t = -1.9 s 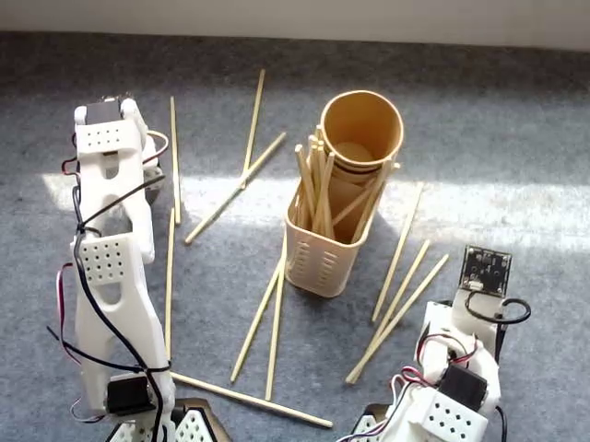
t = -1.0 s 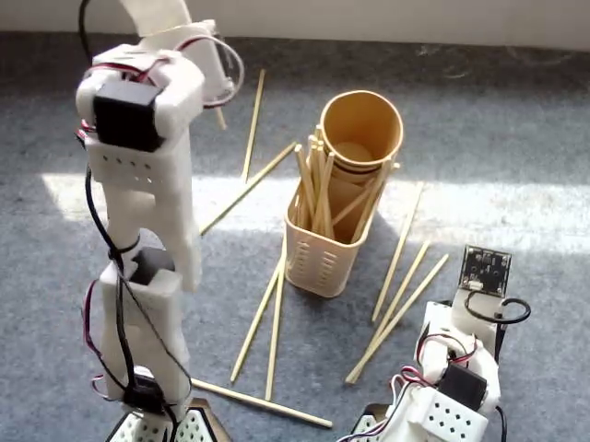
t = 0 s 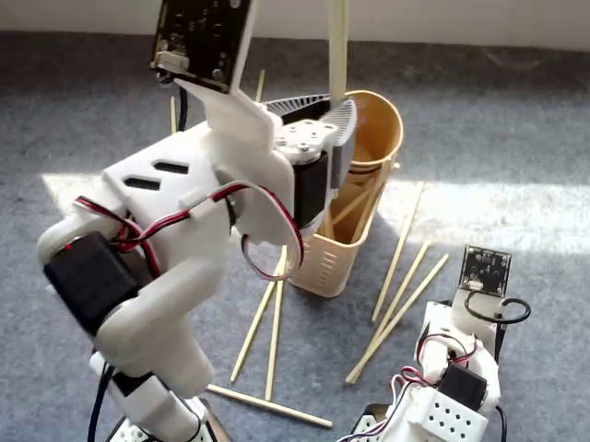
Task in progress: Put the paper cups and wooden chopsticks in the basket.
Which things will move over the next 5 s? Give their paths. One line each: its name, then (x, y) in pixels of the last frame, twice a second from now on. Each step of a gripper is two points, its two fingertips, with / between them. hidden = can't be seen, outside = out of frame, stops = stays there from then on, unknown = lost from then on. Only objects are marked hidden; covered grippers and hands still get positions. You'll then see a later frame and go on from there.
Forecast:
wooden chopstick: (337, 69) (289, 106) (328, 101) (334, 105) (328, 161) (327, 197) stops
wooden chopstick: (335, 87) (285, 134) (324, 125) (330, 129) (345, 211) (348, 232) stops
left gripper: (331, 95)/(345, 99) (281, 151)/(295, 154) (319, 142)/(332, 143) (325, 138)/(338, 139) (318, 148)/(349, 155) (195, 91)/(227, 89) (123, 168)/(156, 163) (125, 211)/(157, 205) (140, 234)/(172, 228) (139, 237)/(171, 231) (140, 229)/(172, 224)
right gripper: (444, 302)/(479, 311) (444, 302)/(479, 311) (444, 302)/(479, 311) (444, 302)/(479, 311) (444, 302)/(479, 311) (444, 302)/(479, 311) (444, 302)/(479, 311) (432, 298)/(469, 305) (416, 292)/(457, 296) (390, 293)/(432, 297) (371, 296)/(414, 302)

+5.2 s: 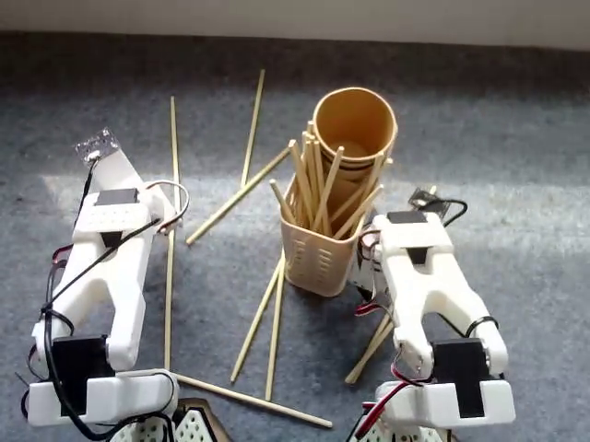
wooden chopstick: (324, 200) (324, 200) (328, 203) (336, 208) (342, 211) (346, 213) stops
wooden chopstick: (402, 253) (399, 252) (398, 251) (398, 250) (395, 249) (398, 244) (402, 238) (440, 166) (475, 106) (509, 83) (454, 83)
wooden chopstick: (391, 312) (390, 312) (390, 312) (387, 311) (383, 307) (387, 303) (393, 298) (419, 239) (439, 189) (479, 127) (427, 126)
wooden chopstick: (397, 319) (397, 320) (397, 322) (393, 322) (386, 317) (388, 306) (392, 295) (406, 265) (405, 262) (414, 267) (414, 267)
right gripper: (367, 296)/(411, 304) (369, 292)/(412, 302) (371, 288)/(413, 298) (371, 287)/(410, 295) (373, 291)/(406, 295) (380, 287)/(404, 290) (389, 282)/(402, 284) (420, 219)/(431, 222) (445, 164)/(457, 168) (476, 117)/(490, 124) (422, 113)/(438, 121)

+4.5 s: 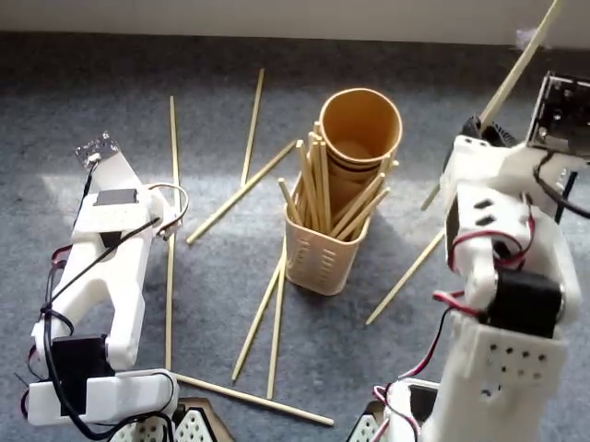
wooden chopstick: (509, 83) (454, 83) (400, 83) (372, 122) (355, 164) (357, 181) (359, 197) (360, 210) stops
wooden chopstick: (479, 127) (427, 126) (374, 125) (353, 158) (342, 192) (336, 194) (329, 196) (324, 198) stops
wooden chopstick: (414, 267) (414, 267) (414, 267) (414, 267) (414, 267) (414, 268) (414, 268) (414, 269) (412, 261) (424, 223) (486, 152)
right gripper: (476, 117)/(490, 124) (422, 113)/(438, 121) (368, 109)/(386, 118) (349, 129)/(375, 129) (344, 158)/(379, 151) (360, 200)/(395, 201) (377, 242)/(412, 250) (392, 276)/(422, 289) (397, 275)/(409, 280) (404, 241)/(415, 246) (422, 189)/(436, 195)

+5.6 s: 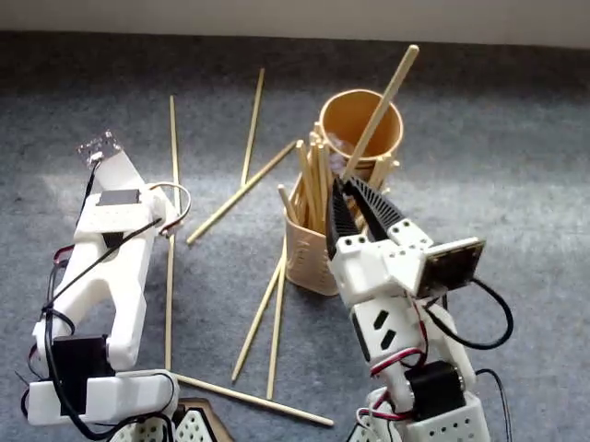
beige plastic basket: (331, 223) (332, 225) (332, 225) (333, 225) (339, 228) (334, 227) (332, 227) (332, 227) (333, 227) (331, 228) (385, 221)
stack of brown paper cups: (357, 151) (358, 152) (358, 152) (359, 153) (367, 156) (358, 154) (356, 154) (356, 154) (357, 154) (350, 155) (384, 143)
wooden chopstick: (350, 214) (350, 214) (350, 215) (352, 215) (360, 219) (353, 219) (351, 218) (351, 218) (353, 218) (353, 215) (374, 206)
wooden chopstick: (348, 231) (349, 231) (351, 227) (353, 227) (360, 229) (354, 229) (352, 228) (352, 228) (354, 228) (351, 234) (372, 236)
wooden chopstick: (360, 210) (360, 210) (360, 210) (361, 210) (370, 213) (363, 212) (360, 212) (360, 212) (362, 212) (360, 209) (413, 189)
wooden chopstick: (324, 198) (326, 199) (326, 198) (328, 198) (335, 202) (328, 202) (326, 202) (326, 202) (328, 202) (325, 208) (367, 200)
wooden chopstick: (371, 131) (347, 157) (345, 201) (353, 210) (363, 214) (357, 214) (355, 214) (355, 214) (356, 214) (356, 209) (415, 192)
left gripper: (143, 227)/(175, 222) (145, 229)/(177, 224) (147, 228)/(179, 222) (214, 259)/(252, 266) (232, 278)/(269, 287) (228, 310)/(263, 321) (206, 292)/(240, 296) (181, 259)/(214, 256) (171, 246)/(203, 239) (171, 250)/(203, 244) (171, 250)/(203, 245)
right gripper: (337, 176)/(350, 179) (330, 193)/(342, 192) (355, 218)/(390, 213) (403, 261)/(441, 262) (410, 282)/(447, 285) (411, 288)/(448, 291) (398, 249)/(434, 252) (381, 199)/(415, 201) (360, 198)/(393, 201) (356, 205)/(384, 212) (413, 185)/(431, 188)

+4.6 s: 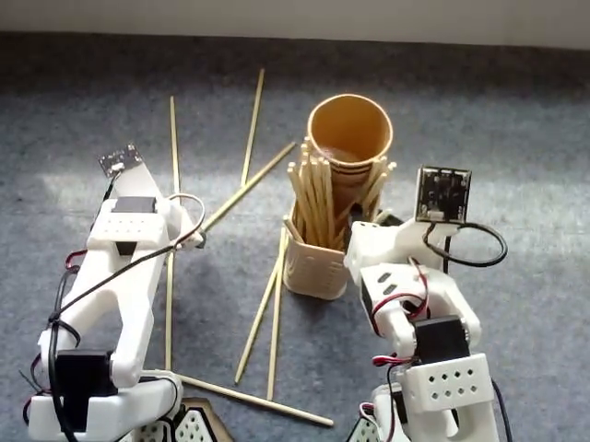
beige plastic basket: (330, 228) (398, 219) (404, 221) stops
stack of brown paper cups: (348, 156) (393, 140) (425, 149) (432, 150) stops
wooden chopstick: (352, 214) (380, 204) (419, 206) (427, 206) stops
wooden chopstick: (349, 236) (378, 237) (427, 223) (436, 222) (435, 225) stops
wooden chopstick: (360, 208) (426, 184) (441, 200) stops
wooden chopstick: (324, 210) (378, 198) (392, 200) stops
wooden chopstick: (356, 208) (430, 188) (444, 202) stops
wooden chopstick: (265, 304) (265, 304) (265, 304) (265, 304) (265, 304) (262, 298) (248, 270) (234, 242) (251, 169) (330, 78) (411, 81)
wooden chopstick: (277, 314) (277, 314) (277, 314) (277, 314) (277, 314) (274, 308) (257, 280) (241, 252) (255, 180) (333, 83) (413, 84)
left gripper: (171, 250)/(203, 245) (171, 250)/(203, 245) (171, 250)/(203, 245) (193, 261)/(228, 261) (220, 273)/(258, 281) (241, 279)/(280, 292) (236, 257)/(264, 266) (230, 235)/(248, 240) (251, 164)/(262, 165) (327, 55)/(340, 56) (412, 30)/(427, 32)
right gripper: (356, 205)/(383, 213) (427, 180)/(442, 181) (442, 194)/(457, 198) (443, 214)/(465, 219) (441, 235)/(472, 242) (438, 254)/(476, 262) (431, 264)/(468, 272) (425, 274)/(461, 281) (420, 279)/(455, 286) (423, 274)/(459, 281) (461, 277)/(495, 291)

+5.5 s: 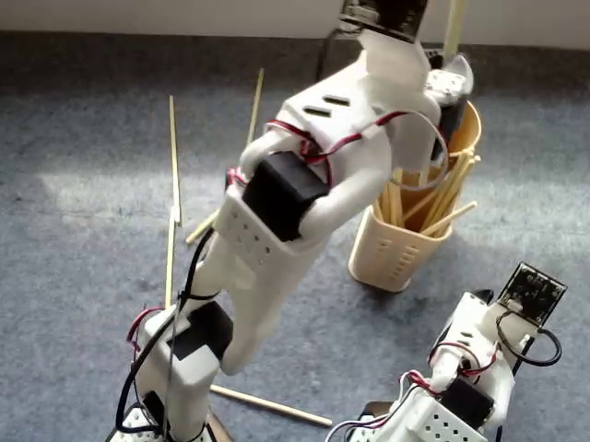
wooden chopstick: (242, 193) (242, 193) (242, 193) (242, 193) (242, 193) (242, 193) (242, 193) (243, 193) (218, 182) (198, 150) (230, 129)
wooden chopstick: (440, 97) (431, 195) (429, 203) stops
wooden chopstick: (442, 92) (408, 192) stops
wooden chopstick: (253, 129) (253, 129) (253, 129) (253, 129) (253, 129) (253, 129) (253, 129) (253, 129) (218, 122) (167, 112) hidden
wooden chopstick: (175, 161) (175, 161) hidden (175, 161) (175, 161) (175, 161) (175, 161) (179, 160) (180, 154) (163, 147) hidden
left gripper: (442, 52)/(457, 54) (430, 72)/(464, 79) (217, 60)/(254, 61) (197, 154)/(234, 157) (192, 192)/(228, 197) (183, 207)/(233, 211) (171, 220)/(240, 223) (175, 227)/(241, 230) (202, 207)/(216, 208) (194, 138)/(205, 139) (205, 60)/(218, 59)
right gripper: (487, 291)/(516, 310) (483, 287)/(513, 307) (478, 285)/(509, 302) stops

